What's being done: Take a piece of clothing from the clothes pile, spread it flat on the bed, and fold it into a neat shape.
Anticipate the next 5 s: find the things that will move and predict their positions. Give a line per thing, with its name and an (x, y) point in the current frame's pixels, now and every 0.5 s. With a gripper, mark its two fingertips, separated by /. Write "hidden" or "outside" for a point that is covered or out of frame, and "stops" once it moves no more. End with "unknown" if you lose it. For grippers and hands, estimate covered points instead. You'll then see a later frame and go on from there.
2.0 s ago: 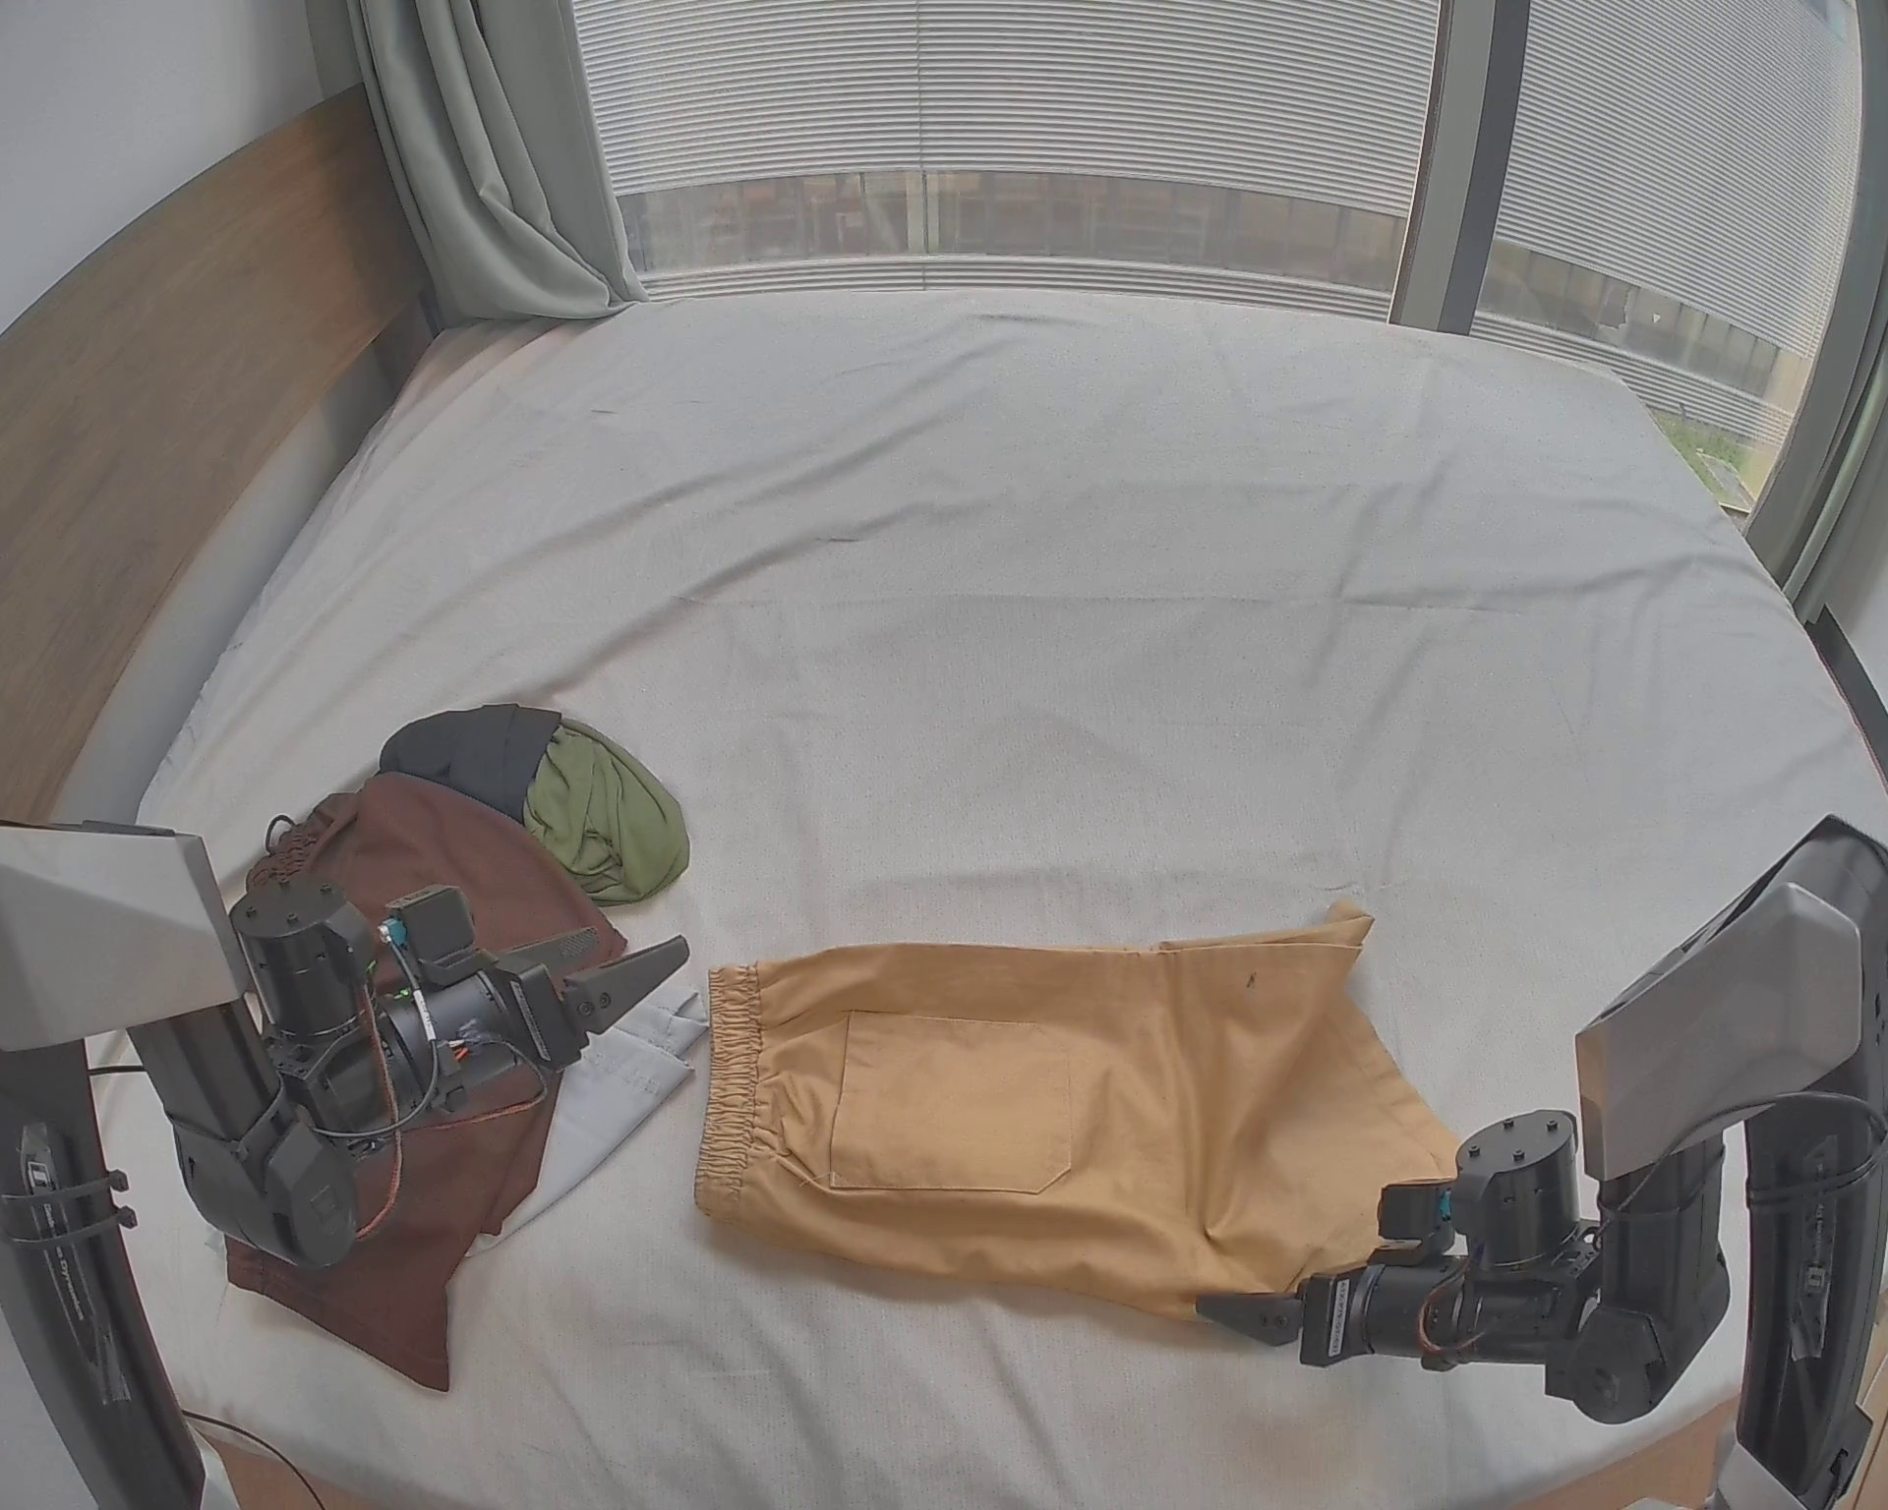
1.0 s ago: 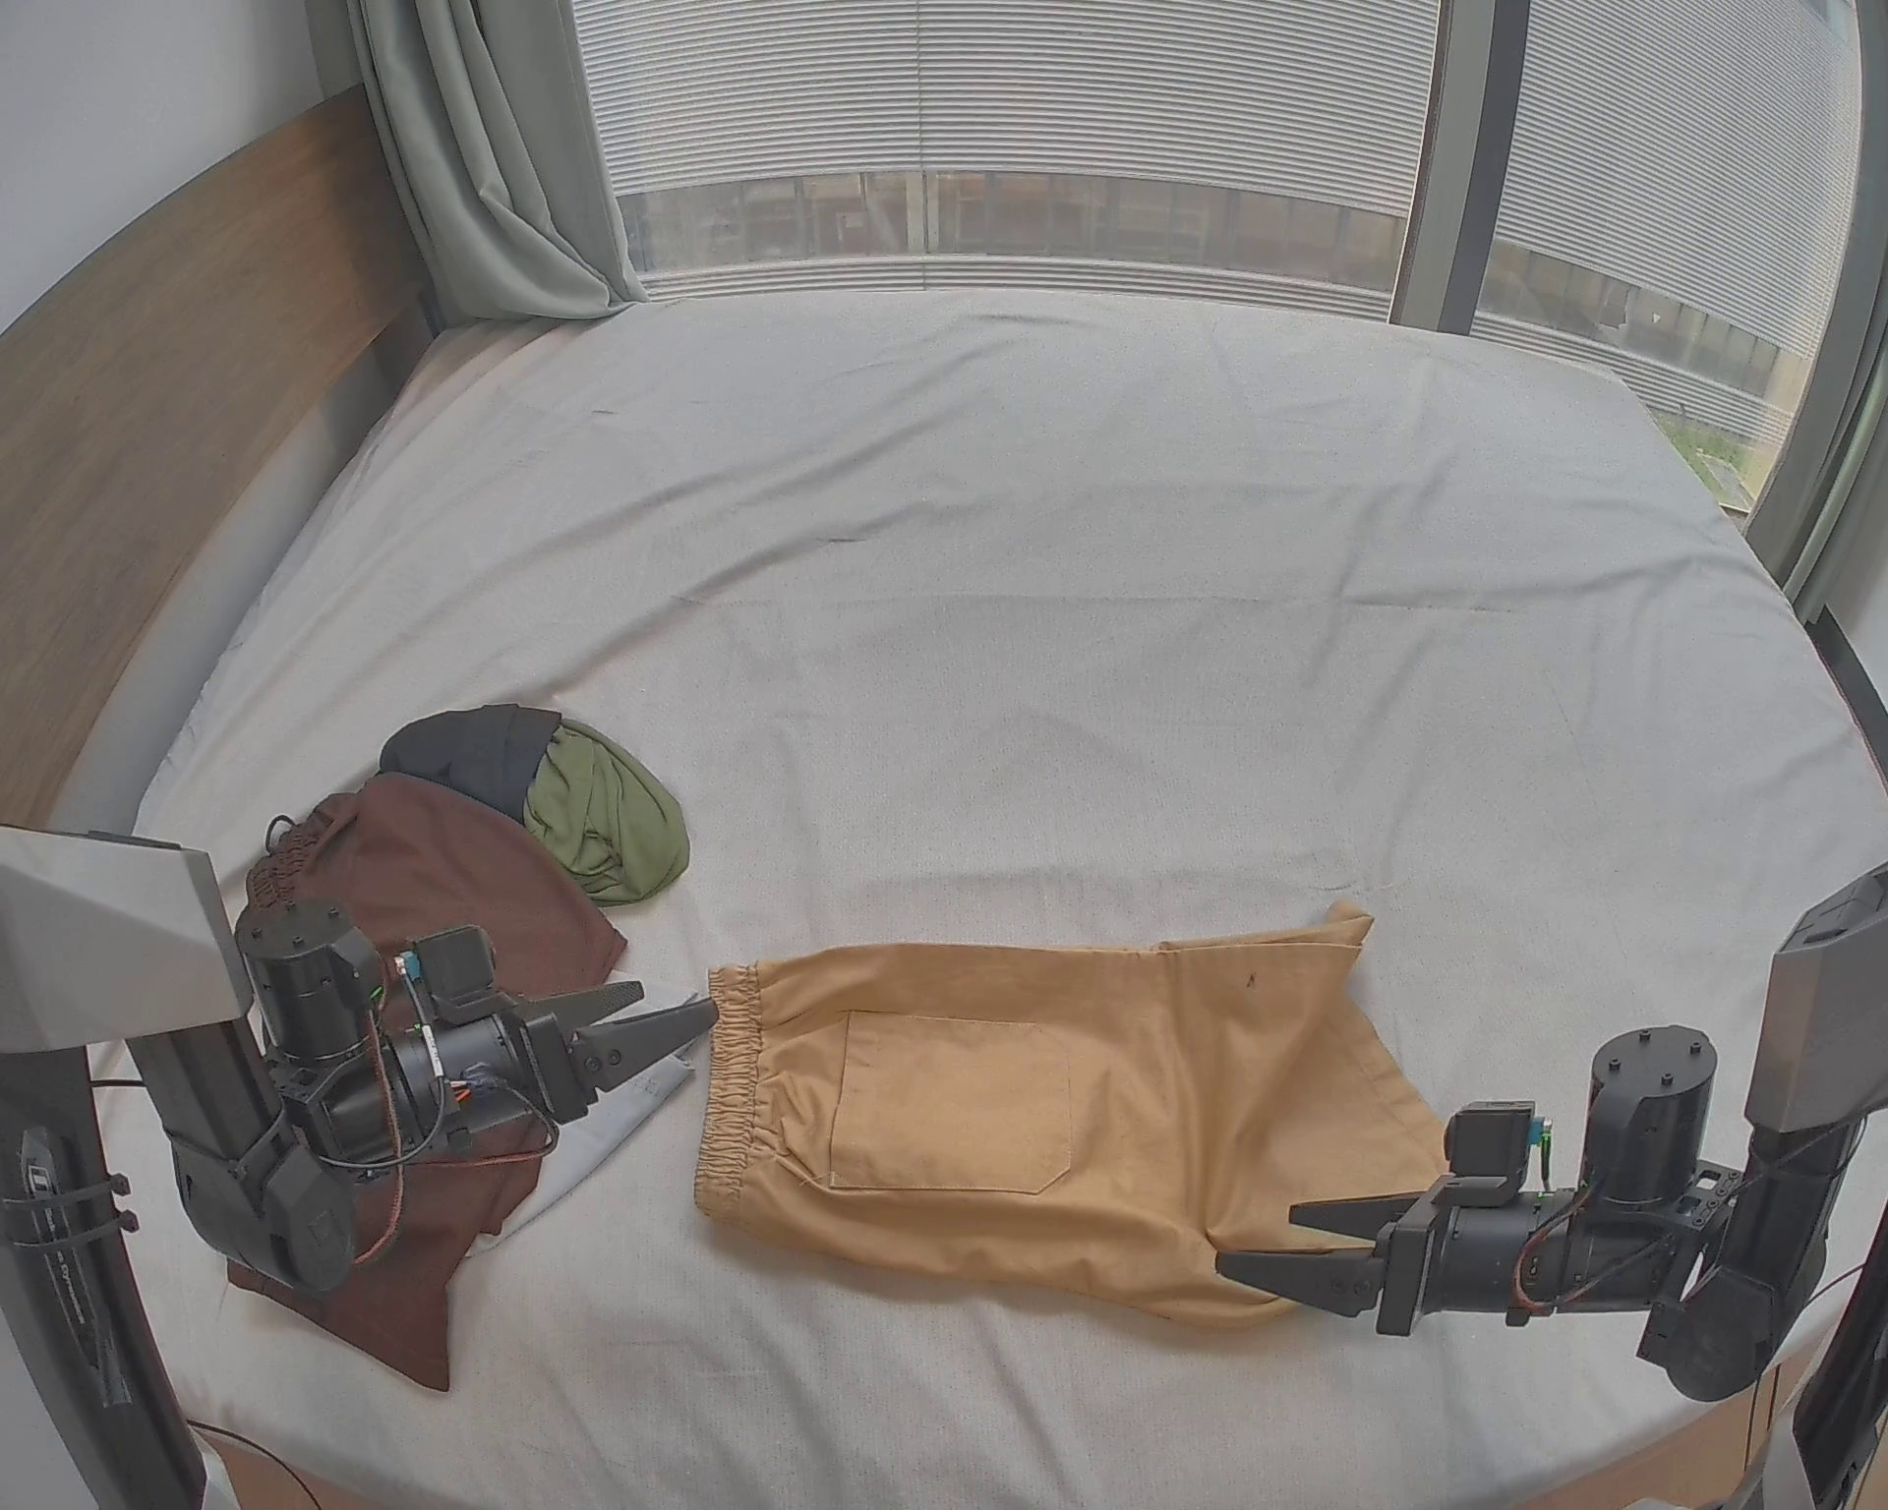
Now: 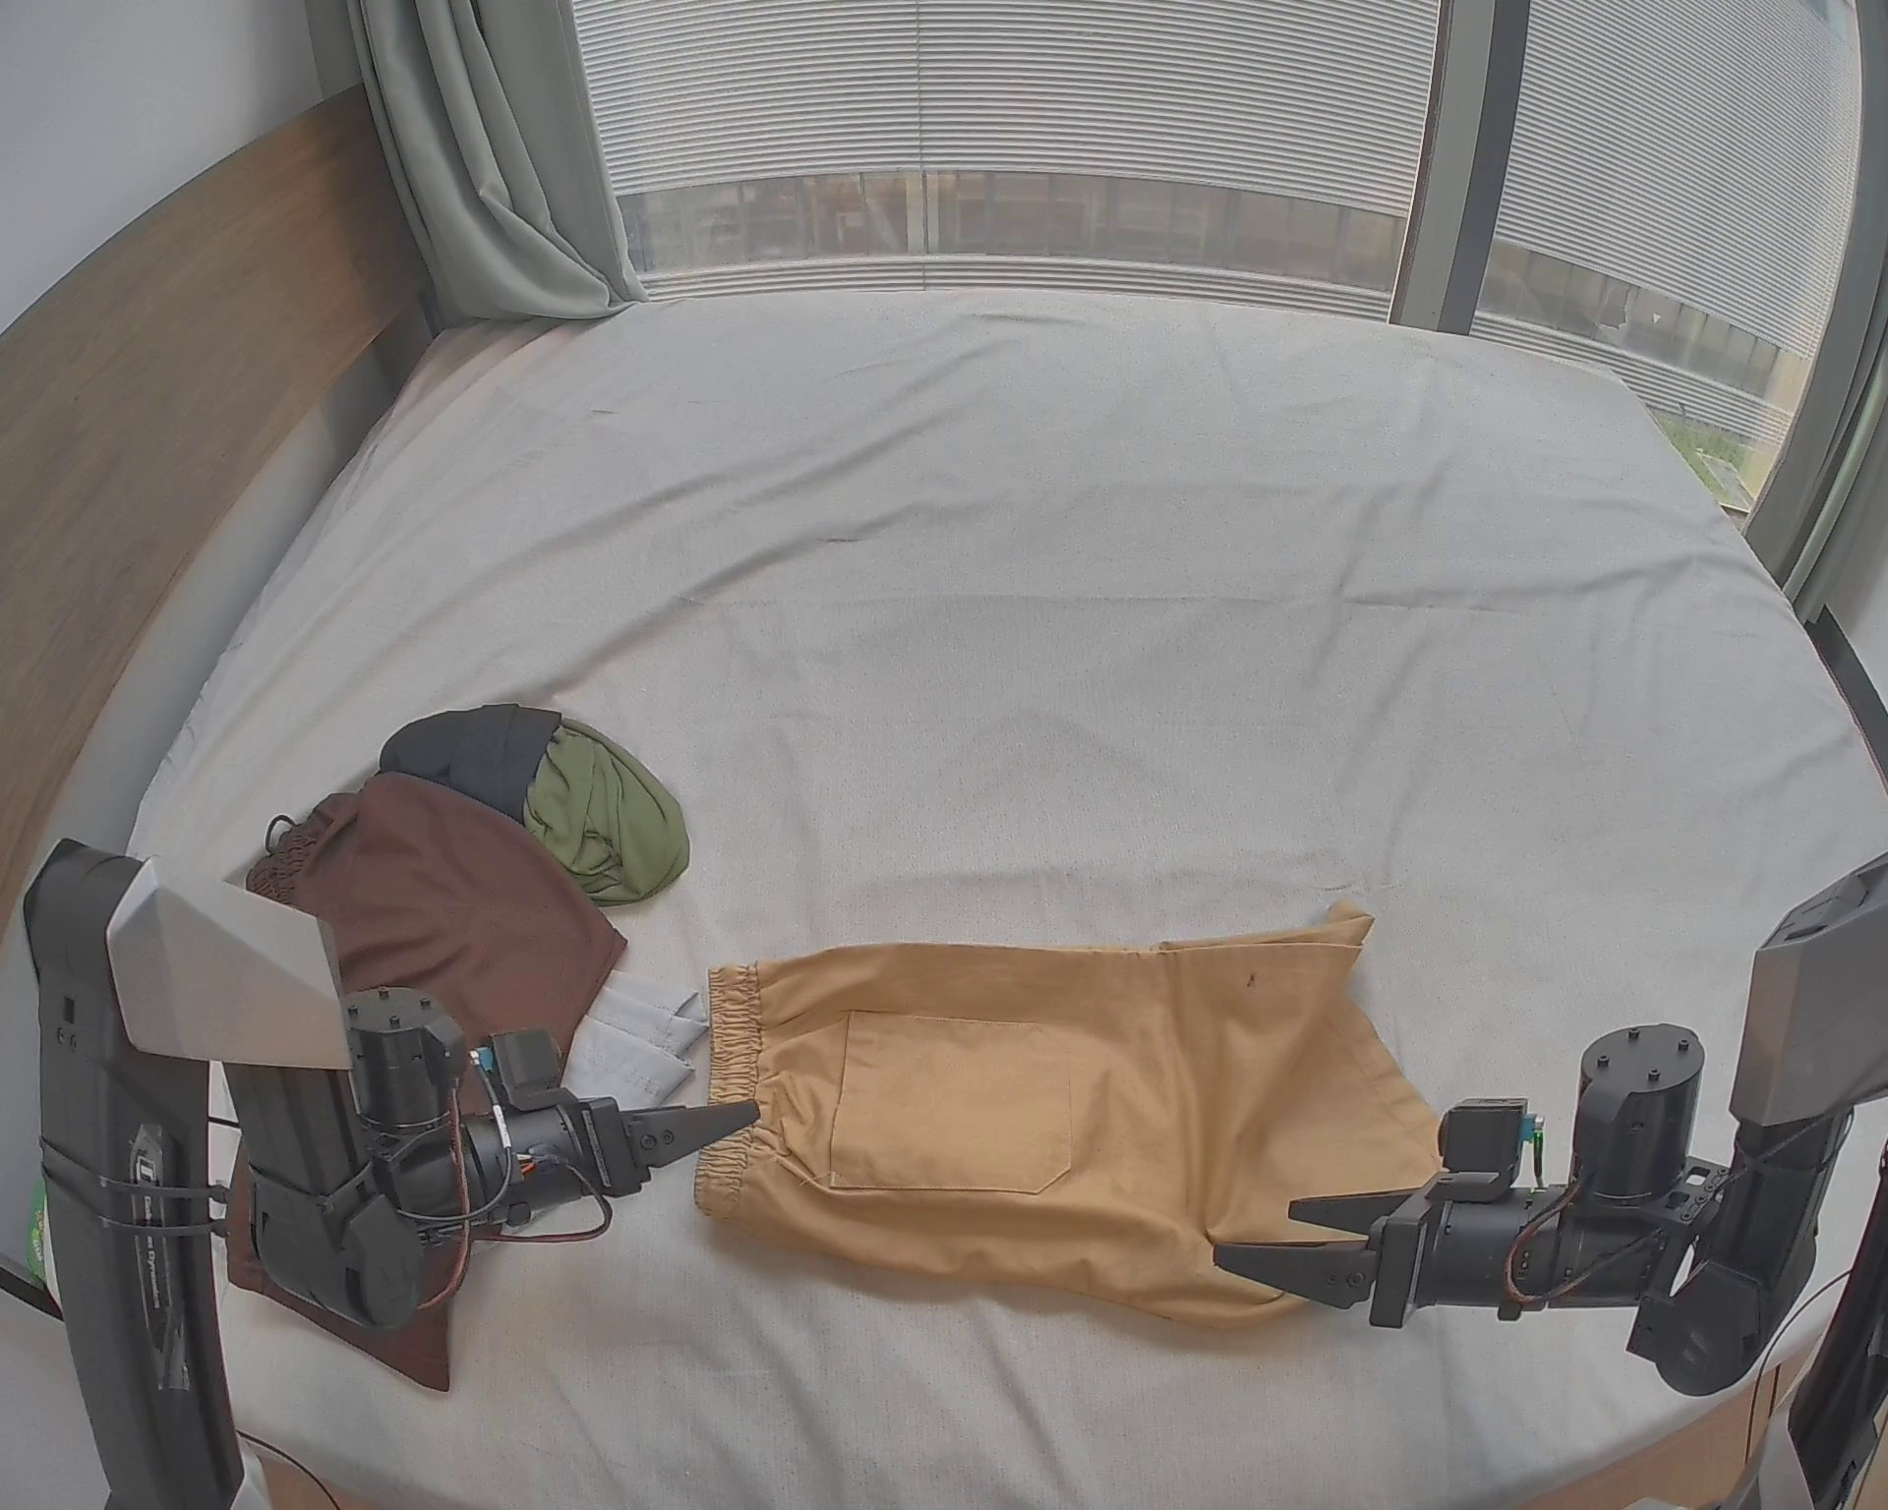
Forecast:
tan shorts: (1080, 1115) (1080, 1115) (1080, 1115) (1080, 1115) (1080, 1115) (1078, 1113) (1061, 1101) (1041, 1091) (1009, 1082) (962, 1071) (924, 1066)
robot's left gripper: (687, 1113)/(755, 1113) (724, 1166)/(791, 1154) (742, 1139)/(798, 1097) (746, 1122)/(803, 1080) (749, 1115)/(814, 1072) (777, 1092)/(787, 1087) (748, 1055)/(757, 1049) (725, 1043)/(734, 1038) (684, 1030)/(692, 1025) (625, 1008)/(632, 1002) (566, 987)/(571, 981)

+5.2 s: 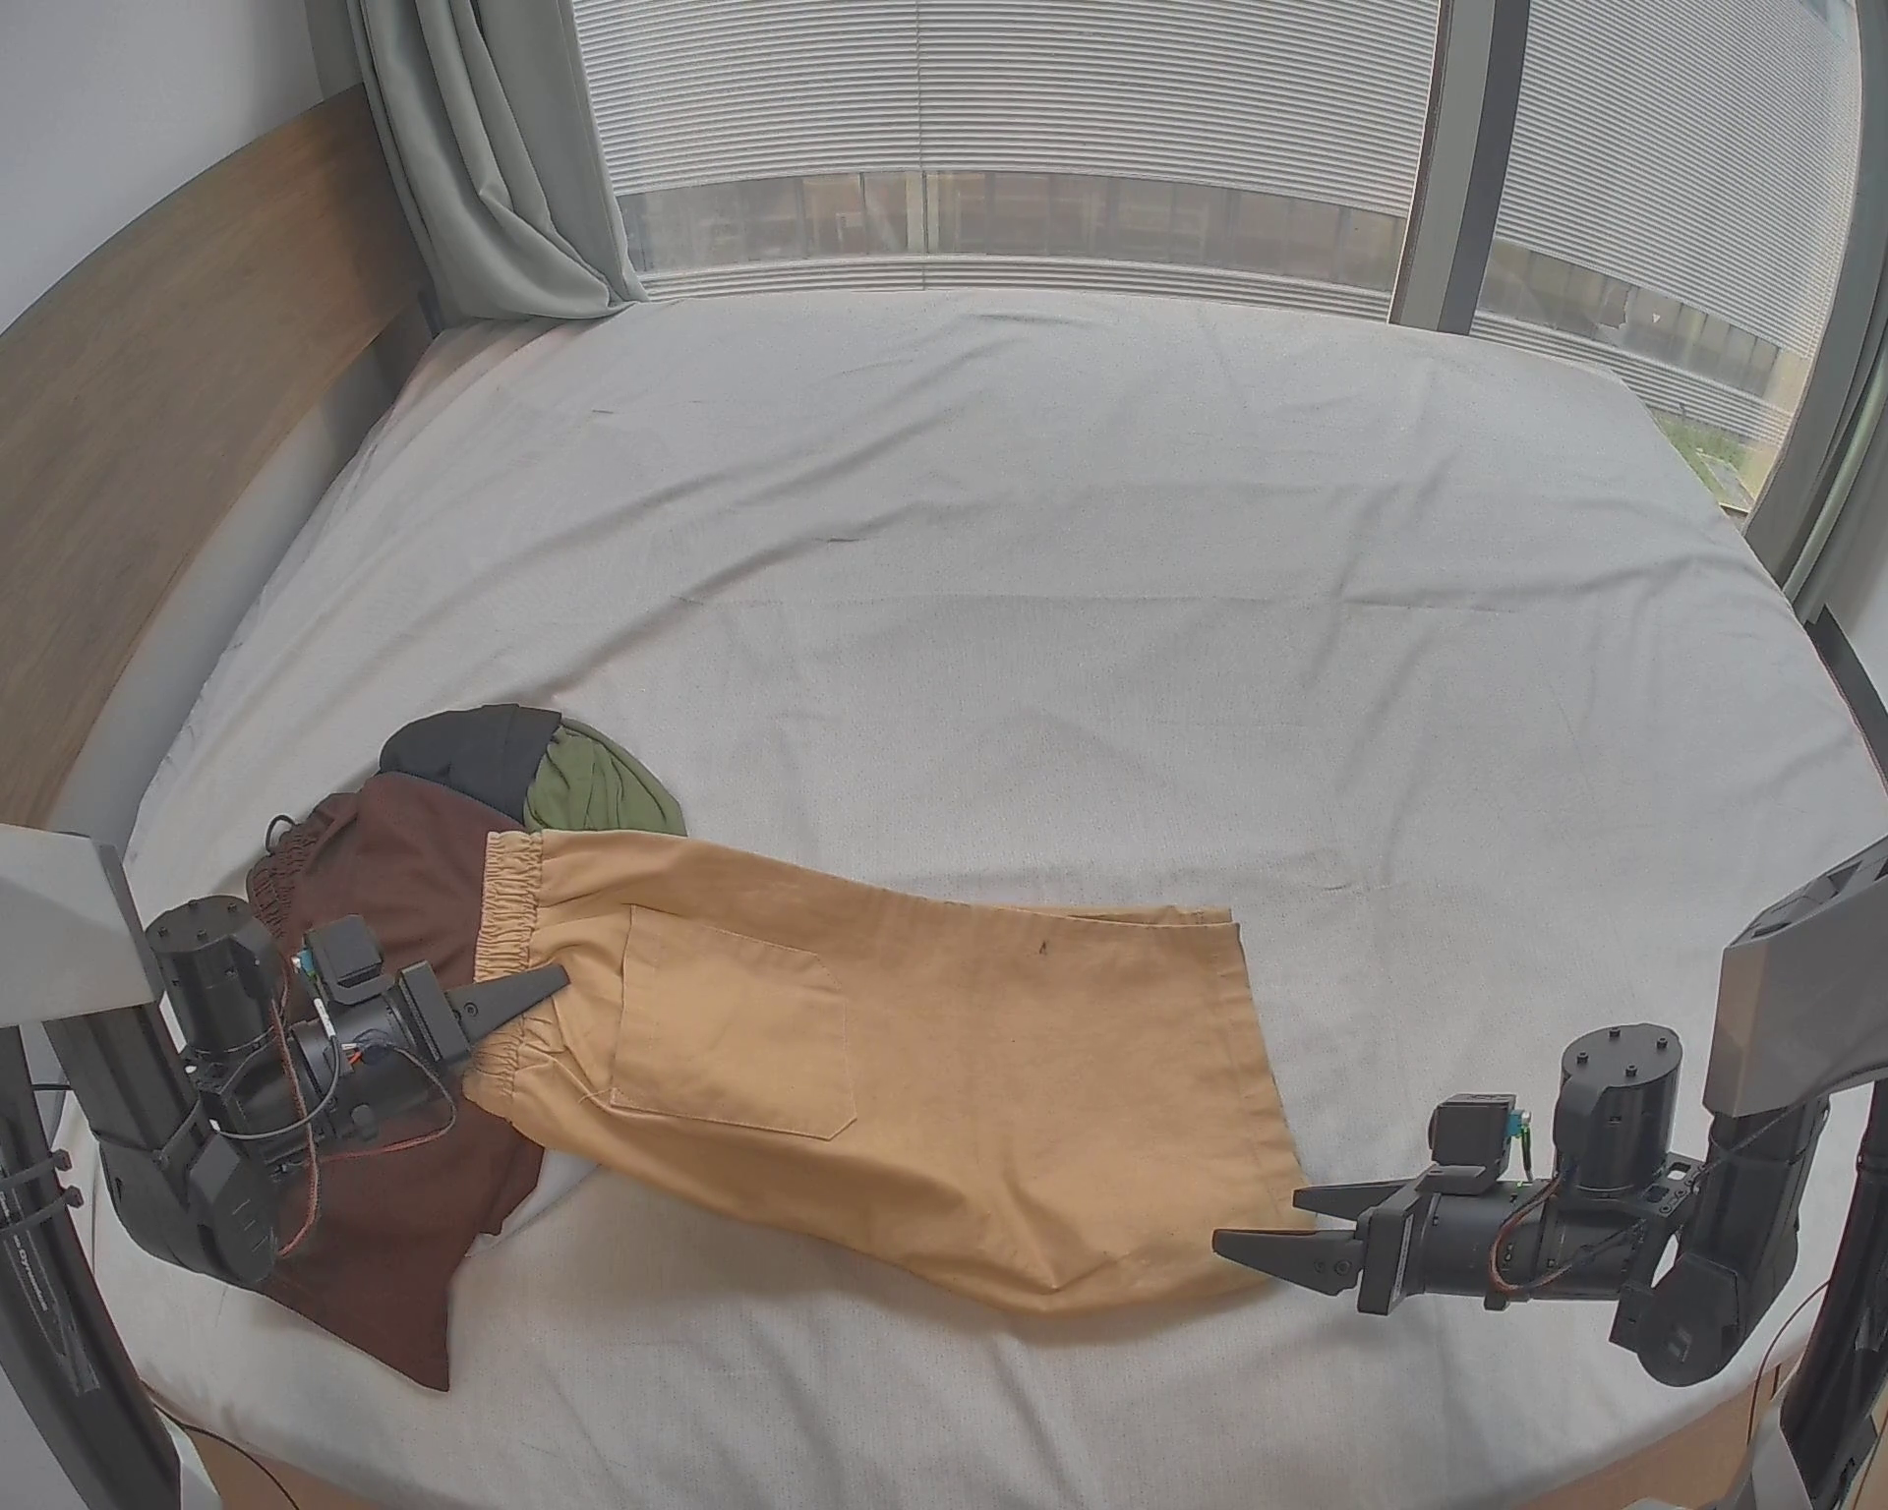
tan shorts: (909, 1065) (926, 1067) (943, 1070) (973, 1074) (1006, 1082) (1032, 1087) (1052, 1093) (1068, 1100) (1085, 1107) stops
robot's left gripper: (556, 984)/(562, 978) (582, 966)/(587, 960) (620, 972)/(625, 966) (696, 969)/(703, 964) (796, 977)/(805, 973) (894, 982)/(903, 975) (984, 1003)/(992, 996) (1034, 1031)/(1042, 1025) (1013, 1047)/(1079, 1001) (967, 1022)/(1040, 979) (835, 1005)/(918, 984)
robot's right gripper: (1218, 1234)/(1297, 1192) (1218, 1230)/(1297, 1187) (1220, 1225)/(1298, 1182) (1219, 1224)/(1298, 1181) (1220, 1225)/(1298, 1182) (1220, 1220)/(1298, 1178) (1222, 1197)/(1300, 1158) (1229, 1177)/(1307, 1140) (1237, 1162)/(1314, 1128) (1224, 1159)/(1304, 1126) (1164, 1115)/(1247, 1112)

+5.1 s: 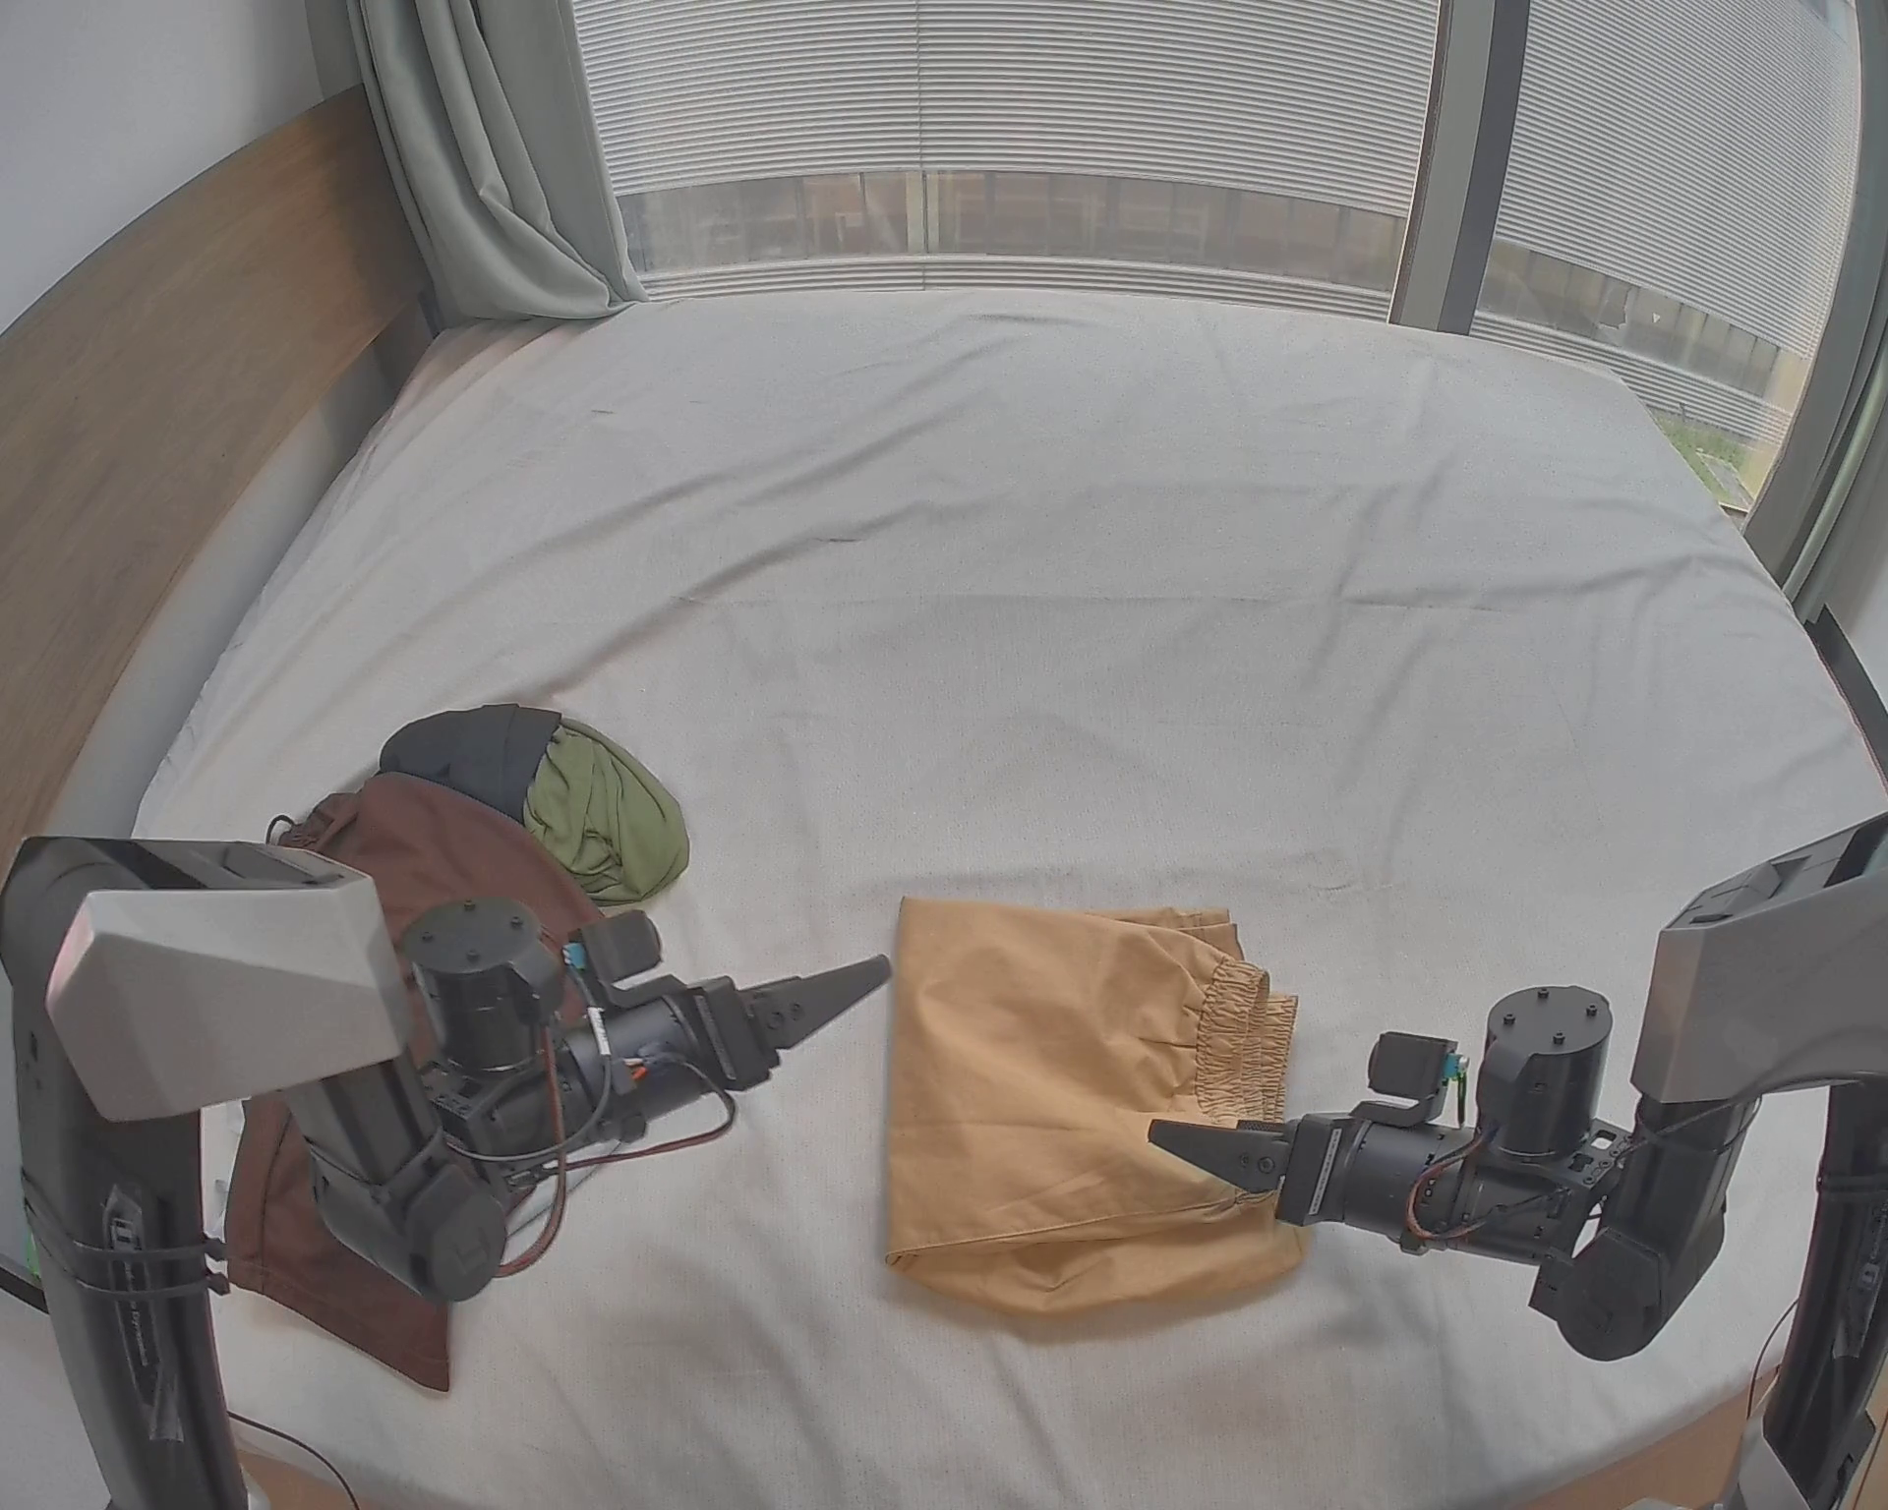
robot's left gripper: (798, 986)/(882, 972) (693, 941)/(775, 943) (682, 976)/(777, 1015) (651, 1006)/(717, 1146) (624, 1019)/(689, 1148) stops
robot's right gripper: (1156, 1123)/(1240, 1120) (1140, 1183)/(1231, 1181) (1144, 1198)/(1236, 1196) (1176, 1183)/(1272, 1158) (1222, 1221)/(1318, 1186) (1189, 1171)/(1277, 1175) (1142, 1174)/(1228, 1185) (1145, 1193)/(1225, 1202) (1152, 1189)/(1220, 1197) (1181, 1177)/(1197, 1179) (1161, 1152)/(1178, 1152)

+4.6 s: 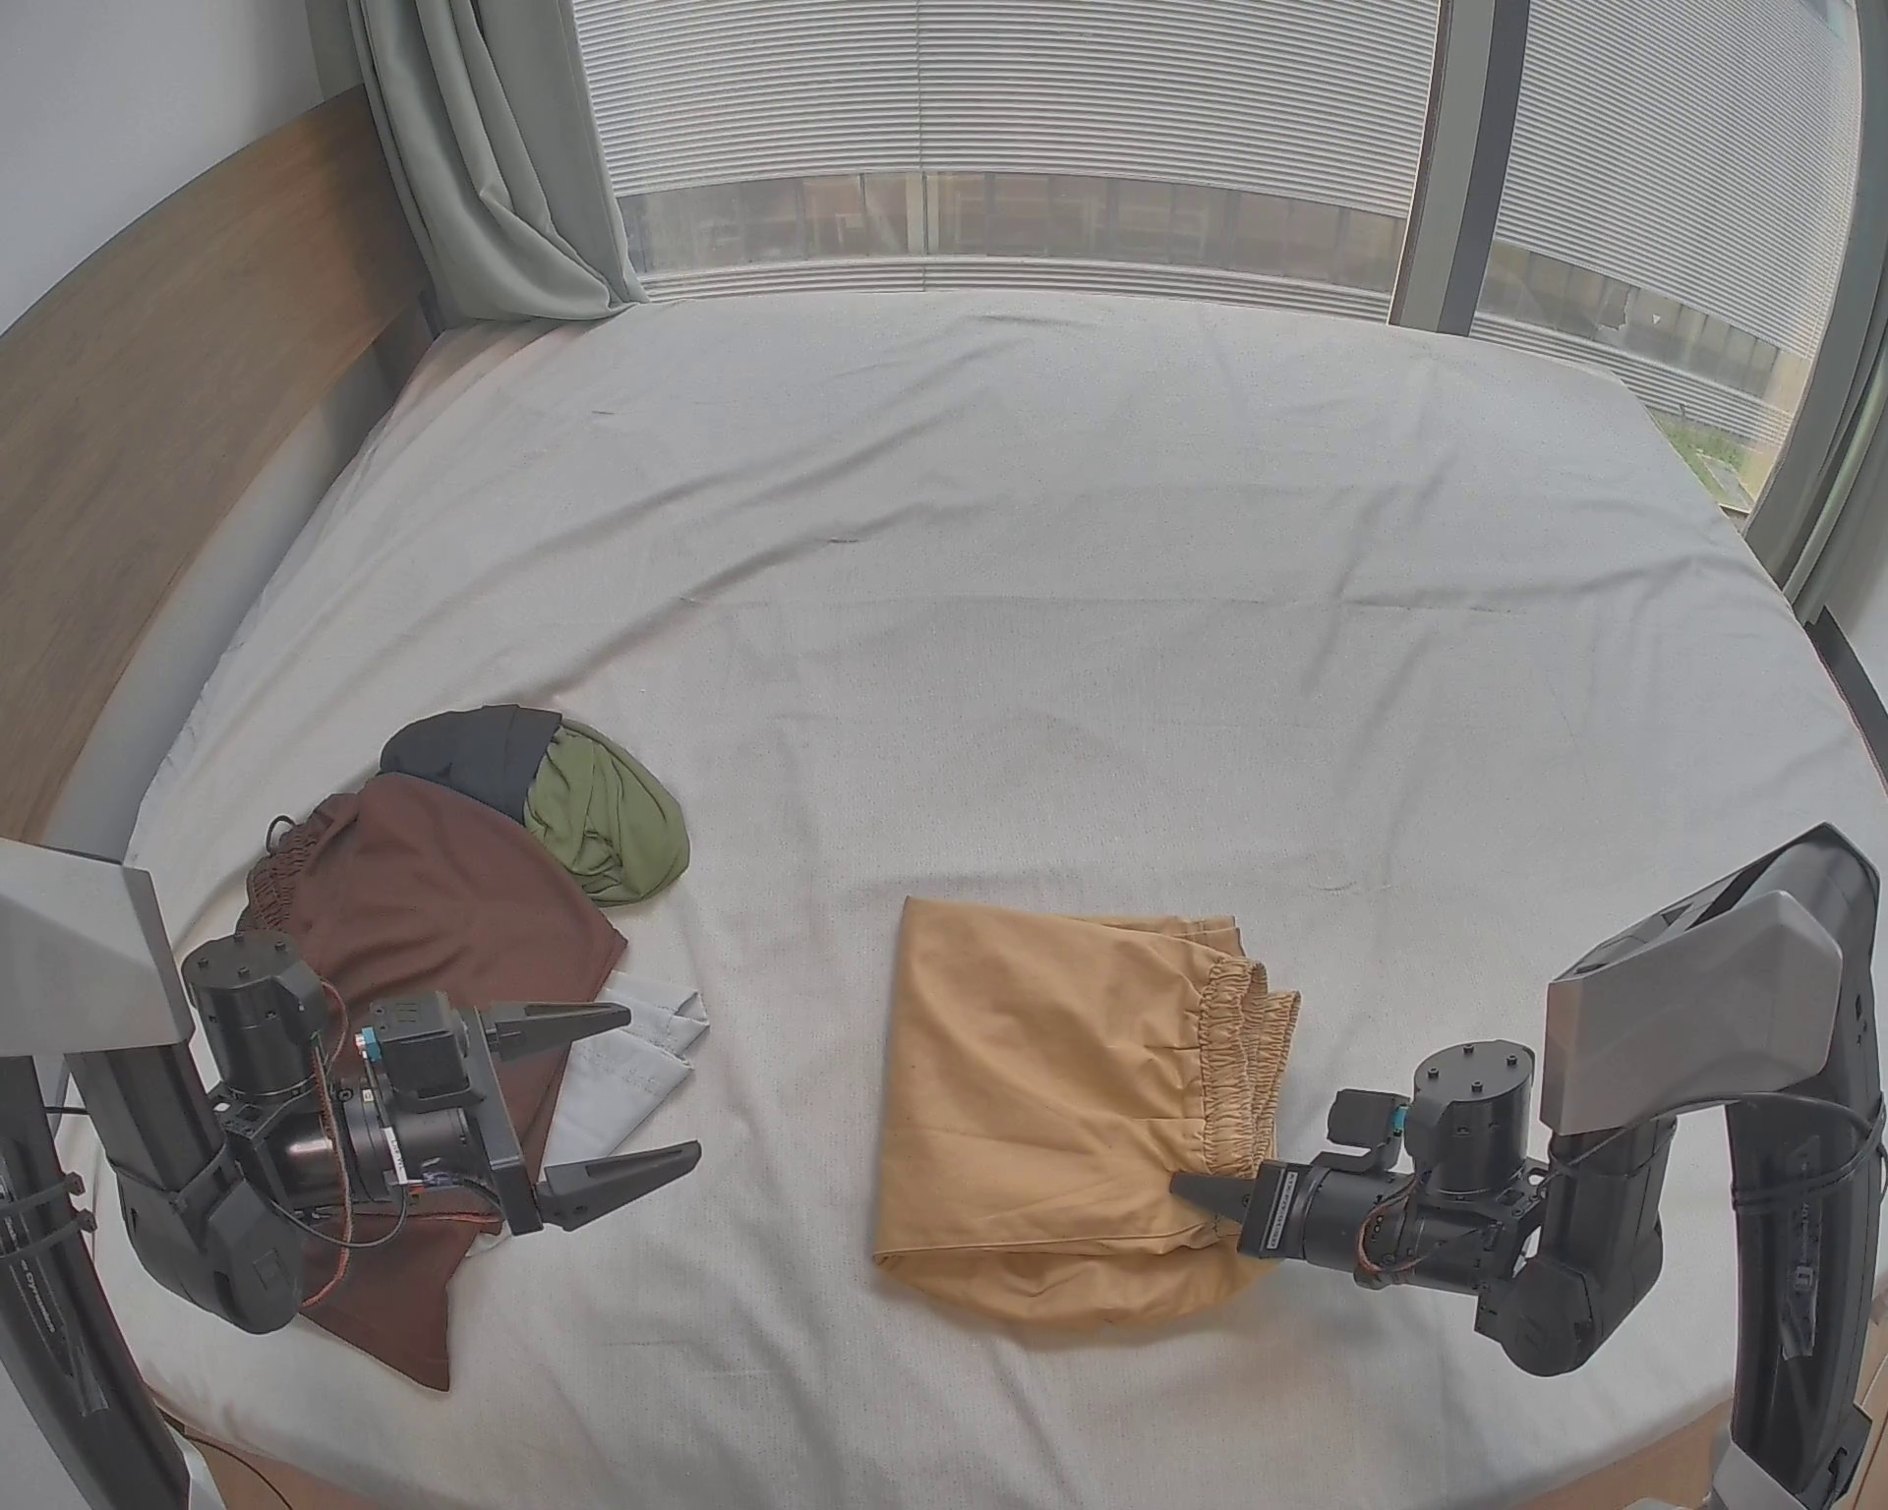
tan shorts: (1077, 1115) (1065, 1103) (1058, 1093) (1054, 1075) (1056, 1037) (1061, 956) (1061, 895) (1060, 841) (1059, 787) (1056, 773) (1035, 702)
robot's right gripper: (1176, 1176)/(1193, 1178) (1158, 1143)/(1175, 1143) (1138, 1106)/(1154, 1105) (1137, 1039)/(1148, 1036) (1137, 966)/(1148, 964) (1143, 879)/(1153, 881) (1155, 778)/(1166, 784) (1150, 748)/(1160, 755) (1127, 691)/(1138, 699) (1119, 683)/(1130, 691) (1105, 612)/(1116, 623)

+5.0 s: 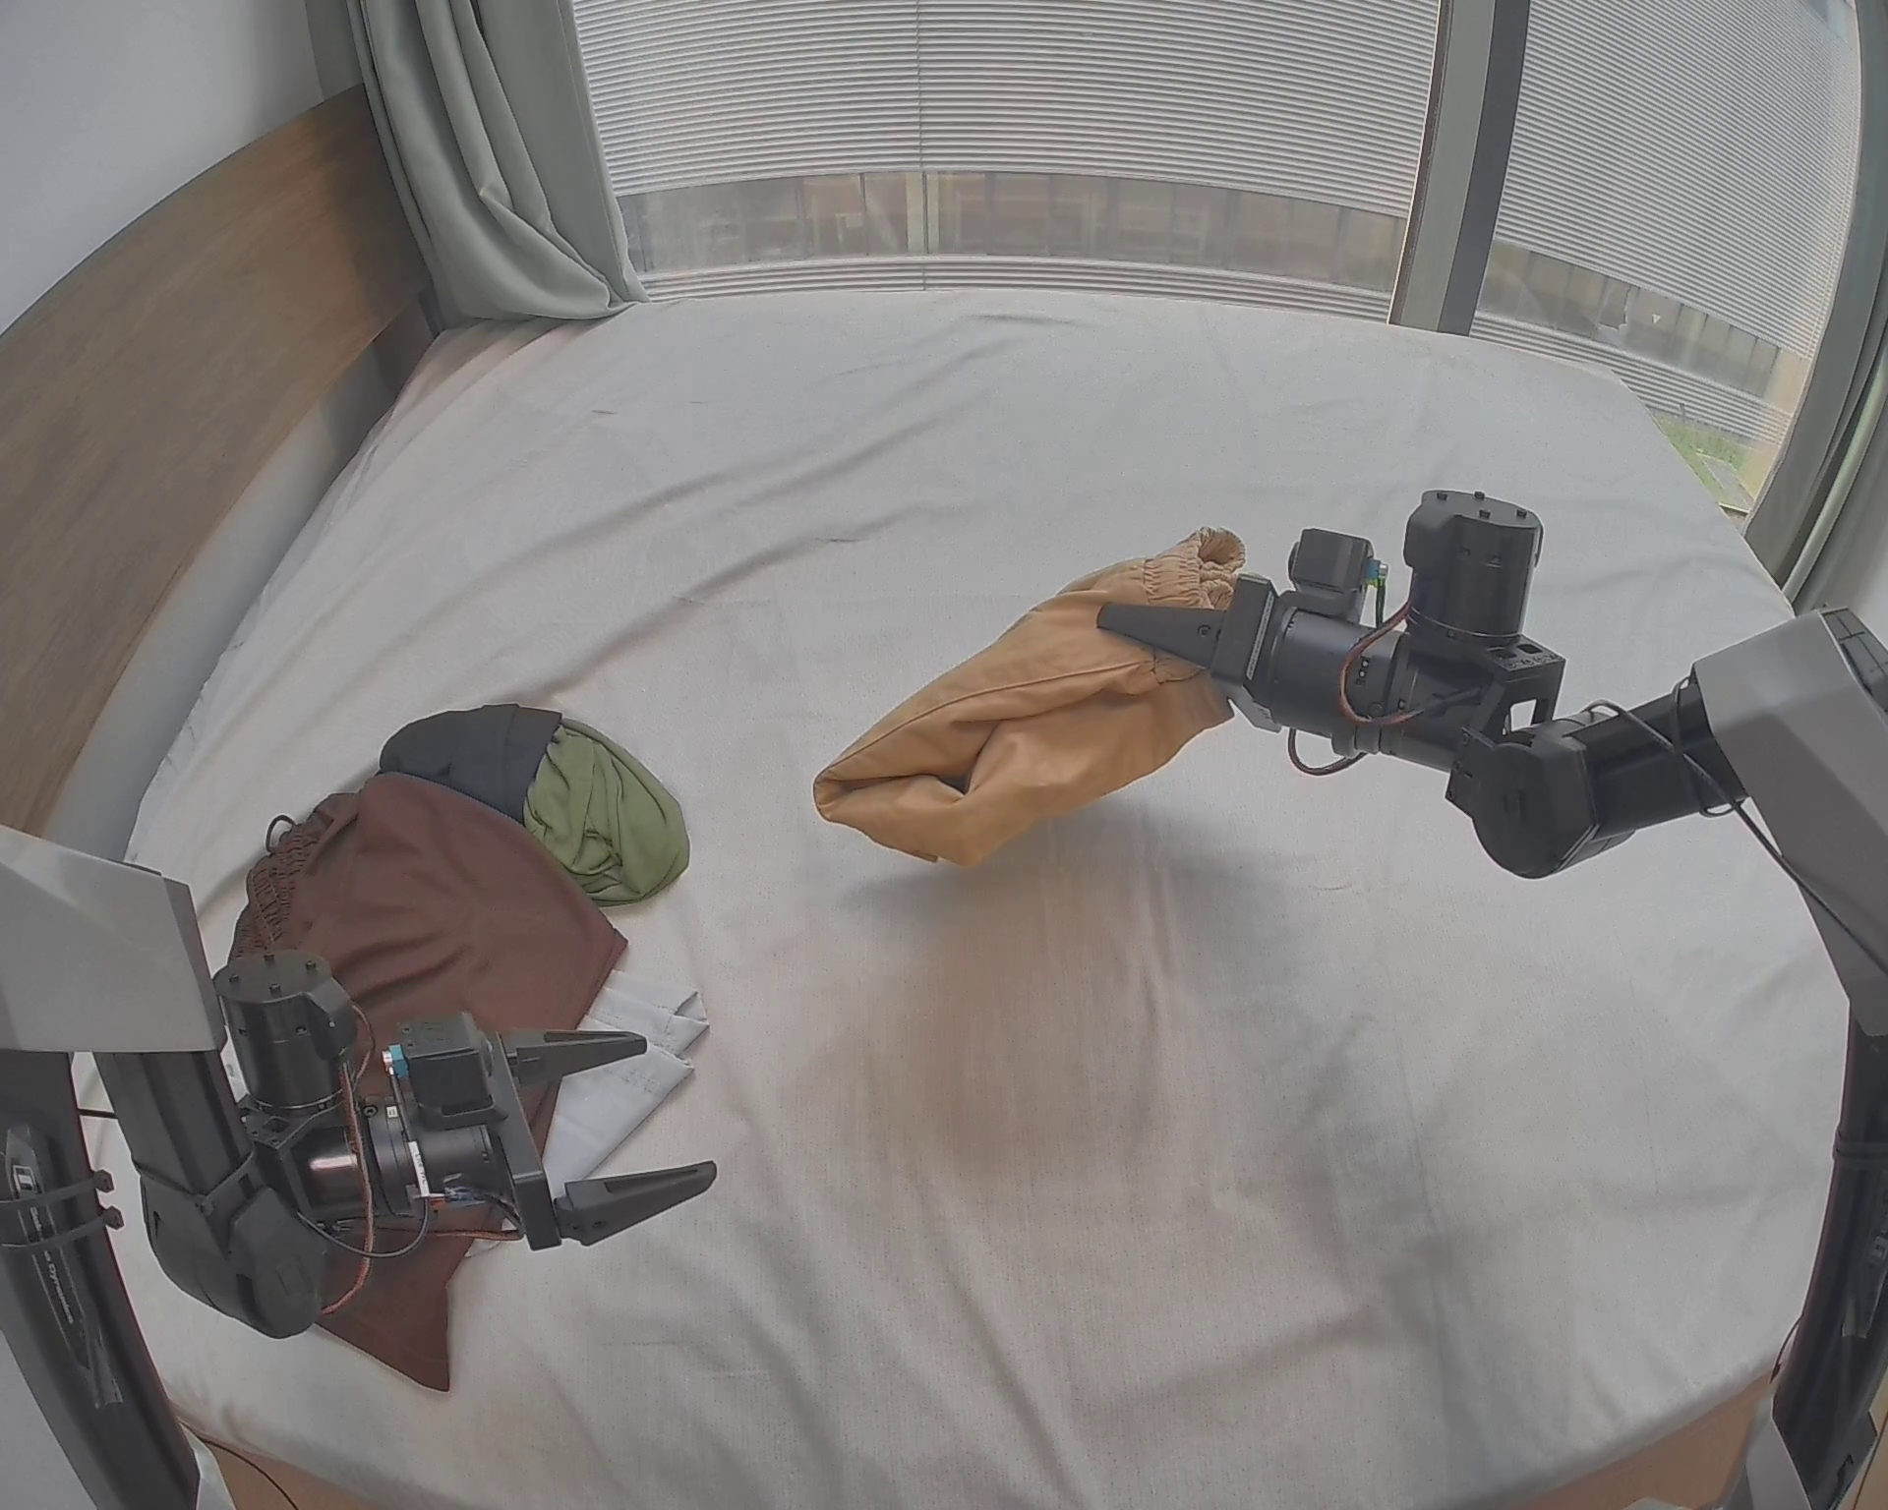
tan shorts: (1035, 702) (1025, 711) (1020, 695) (1030, 793) (1039, 858) (1049, 873) stops
robot's right gripper: (1105, 612)/(1116, 623) (1085, 623)/(1097, 632) (1070, 602)/(1081, 611) (1099, 777)/(1111, 782) (1126, 855)/(1137, 860) (1122, 866)/(1167, 884) (1214, 808)/(1270, 843) (1200, 742)/(1256, 777) (1140, 779)/(1199, 809) (1134, 842)/(1195, 867) (1128, 843)/(1191, 867)

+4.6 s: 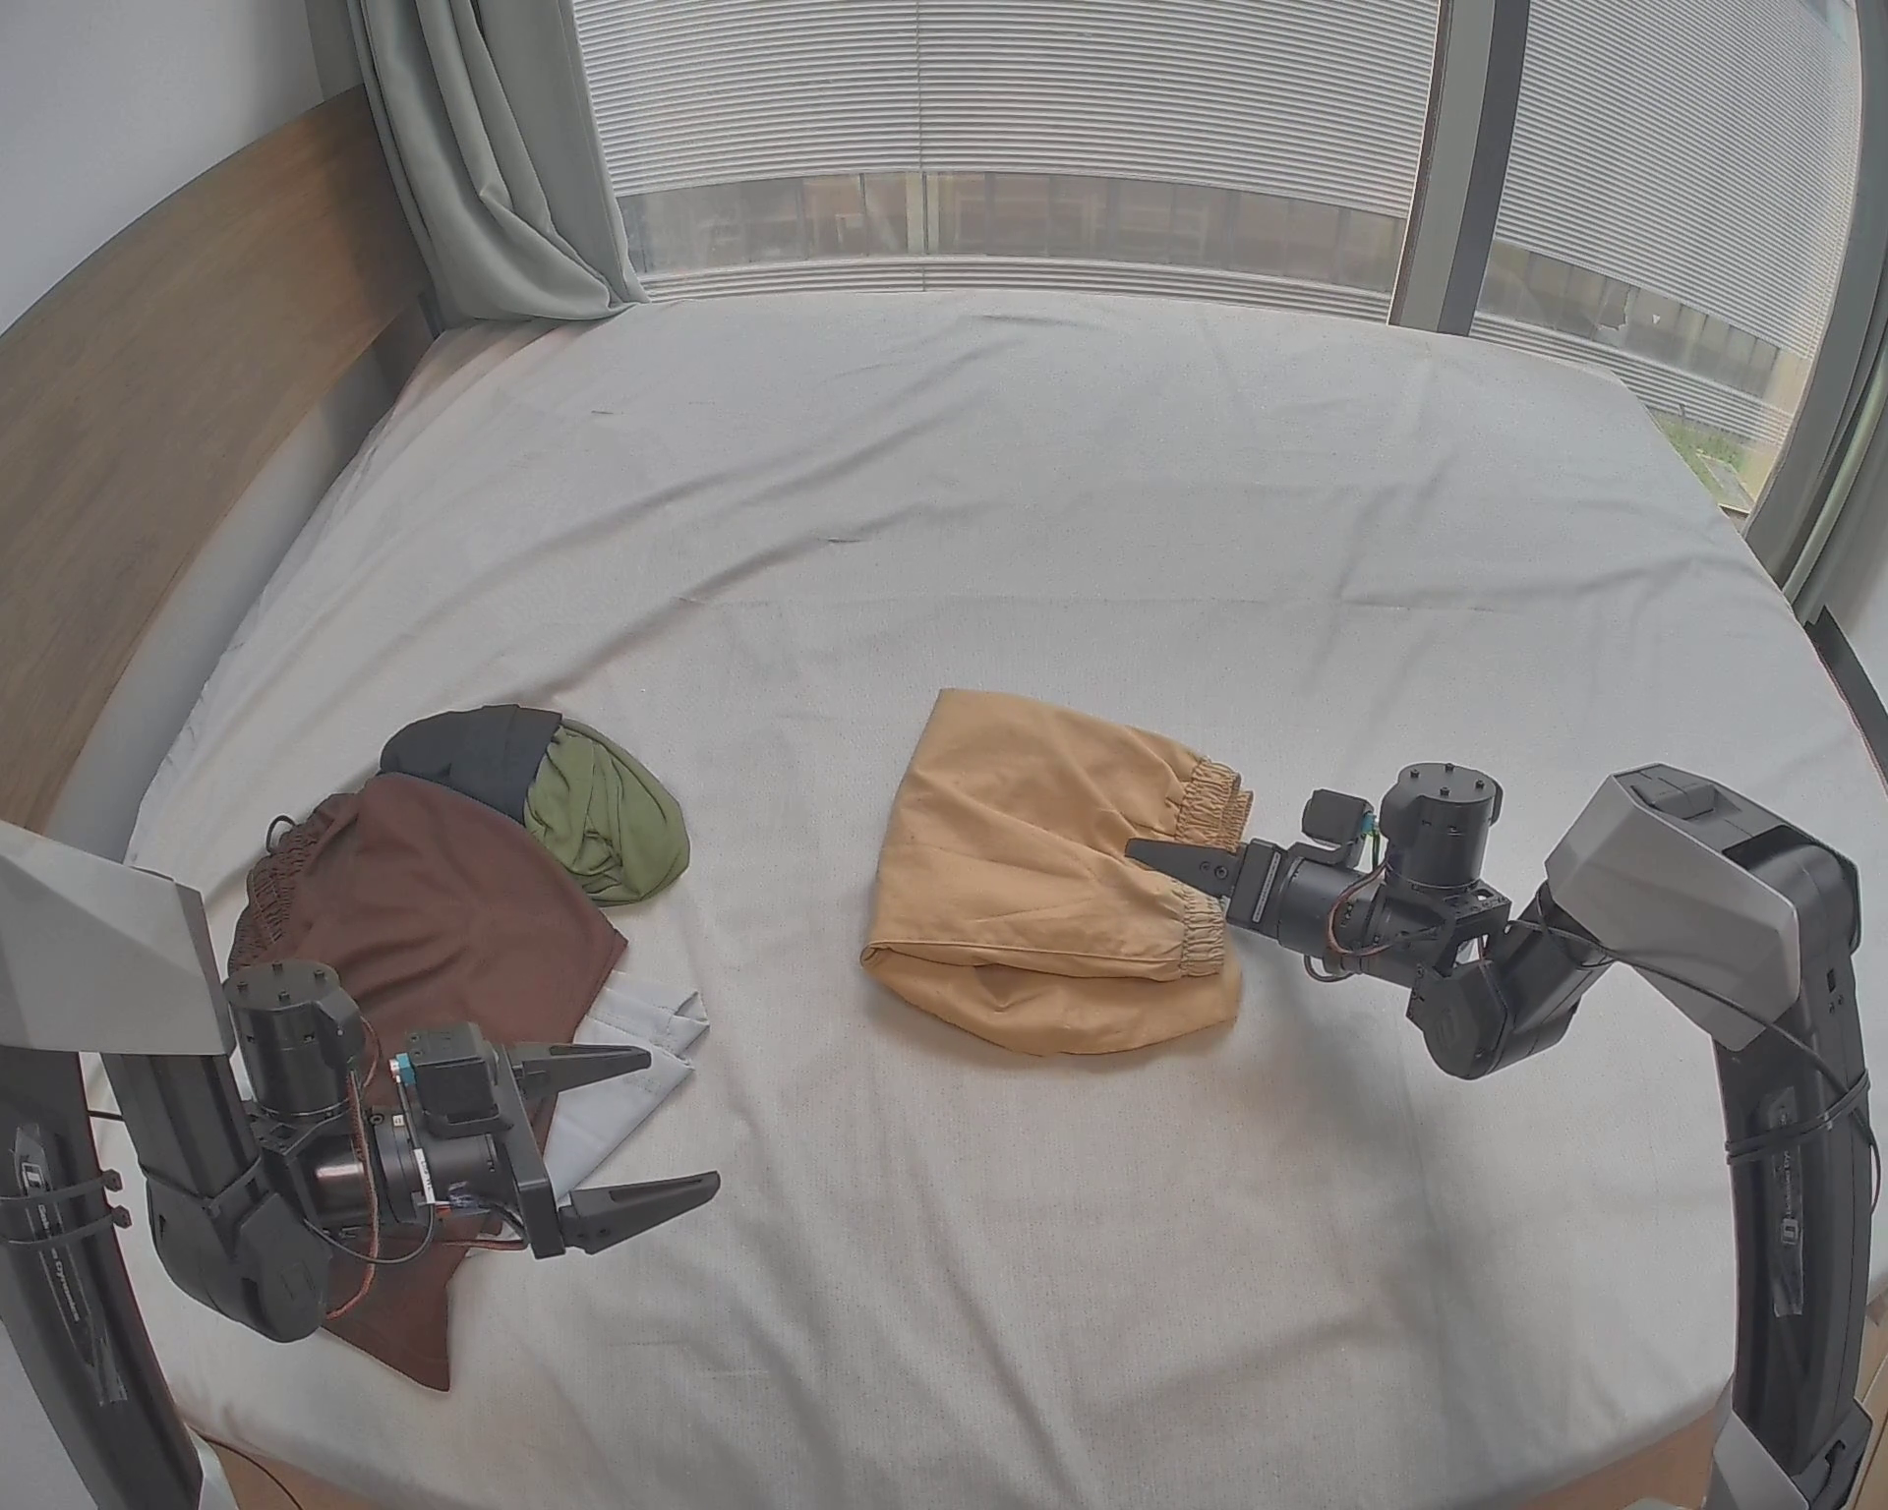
robot's left gripper: (650, 1063)/(714, 1182) (652, 1039)/(715, 1161) (657, 1029)/(721, 1159) (673, 1013)/(733, 1167) (634, 1059)/(696, 1248) (508, 999)/(594, 1244) (321, 1050)/(436, 1260) (193, 1192)/(314, 1390) (167, 1290)/(305, 1443) (96, 1256)/(220, 1347) (79, 1264)/(212, 1334)
robot's right gripper: (1135, 848)/(1196, 873) (1129, 823)/(1192, 847) (1161, 869)/(1237, 843) (1236, 913)/(1321, 847) (1391, 999)/(1474, 892) (1548, 1021)/(1633, 877) (1737, 1094)/(1806, 930) (1787, 1326)/(1873, 1133) (1773, 1279)/(1873, 1178) (1817, 1224)/outside (1771, 1272)/(1874, 1194)

